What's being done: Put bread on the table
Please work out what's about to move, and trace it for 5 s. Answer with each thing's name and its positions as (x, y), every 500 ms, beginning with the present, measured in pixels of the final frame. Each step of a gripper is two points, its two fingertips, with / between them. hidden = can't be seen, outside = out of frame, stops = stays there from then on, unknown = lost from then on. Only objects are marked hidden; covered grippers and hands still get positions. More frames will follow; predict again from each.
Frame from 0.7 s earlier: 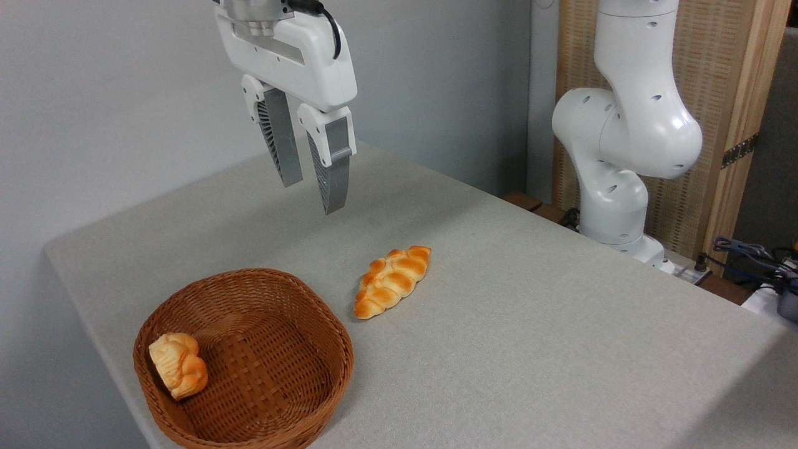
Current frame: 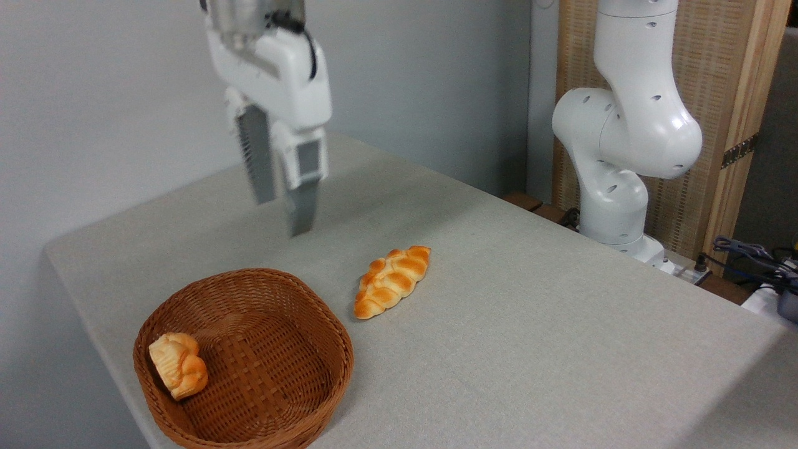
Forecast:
round knotted bread roll: (178, 365) (178, 366) (178, 367) (178, 367) (177, 367) (178, 371) (175, 368) (279, 304) (378, 260) (451, 294) (472, 322)
robot gripper: (264, 201)/(301, 232) (217, 254)/(246, 290) (169, 307)/(192, 349) (162, 332)/(181, 370) (166, 349)/(182, 383) (165, 352)/(176, 371) (163, 349)/(170, 359) (263, 289)/(270, 297) (357, 249)/(365, 255) (430, 289)/(436, 295) (451, 306)/(461, 318)

